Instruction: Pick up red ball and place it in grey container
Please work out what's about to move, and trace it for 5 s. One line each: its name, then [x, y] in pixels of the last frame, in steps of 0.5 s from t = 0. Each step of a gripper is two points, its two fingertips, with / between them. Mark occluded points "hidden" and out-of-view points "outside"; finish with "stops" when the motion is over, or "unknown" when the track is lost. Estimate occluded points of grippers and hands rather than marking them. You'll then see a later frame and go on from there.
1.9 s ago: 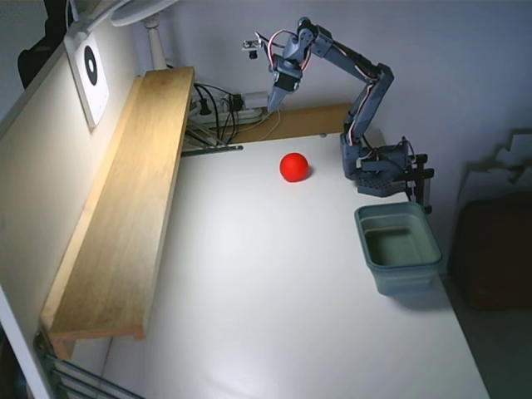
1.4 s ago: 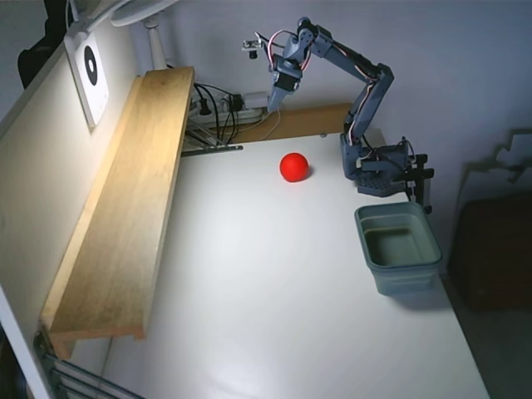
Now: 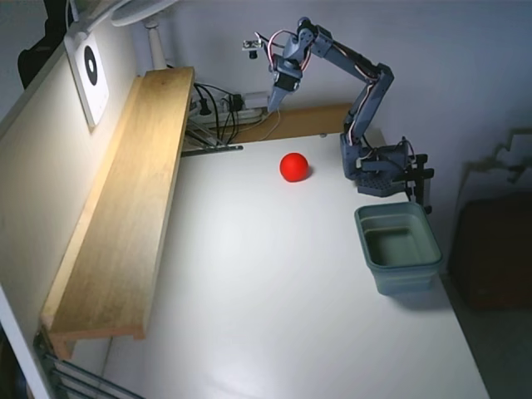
gripper: [269, 112]/[269, 112] [269, 112]/[268, 127] [272, 102]/[263, 117] [280, 93]/[264, 107] [283, 91]/[265, 104] [281, 92]/[265, 106] [288, 107]/[272, 121] [290, 122]/[274, 137] [293, 141]/[278, 156] [296, 159]/[280, 174] [294, 162]/[279, 178]

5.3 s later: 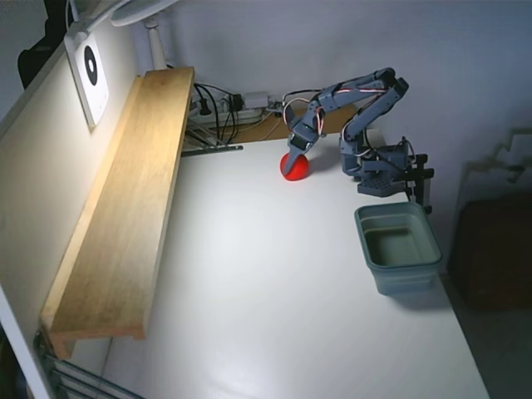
red ball: [294, 166] [294, 166] [294, 148] [286, 117] [276, 99] [273, 107] [284, 124] [317, 137] [357, 143] [377, 150] [377, 174]
gripper: [294, 164]/[284, 174] [294, 164]/[284, 174] [294, 146]/[284, 156] [289, 117]/[278, 126] [277, 92]/[266, 101] [266, 109]/[264, 120] [273, 128]/[284, 138] [300, 144]/[322, 151] [347, 153]/[377, 155] [363, 161]/[393, 160] [363, 186]/[394, 186]

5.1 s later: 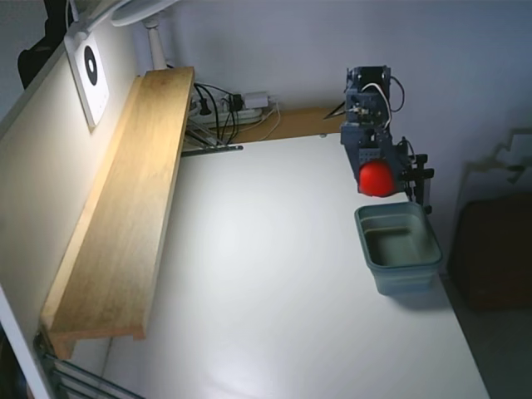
red ball: [377, 179] [376, 185] [376, 199] [385, 217] [396, 233] [400, 234] stops
gripper: [363, 191]/[394, 191] [363, 196]/[394, 196] [363, 211]/[394, 211] [363, 218]/[408, 219] [363, 215]/[408, 216] [340, 208]/[380, 212] [301, 189]/[327, 196] [271, 162]/[282, 168] [264, 136]/[266, 139] [266, 118]/[267, 119] [269, 112]/[269, 112]

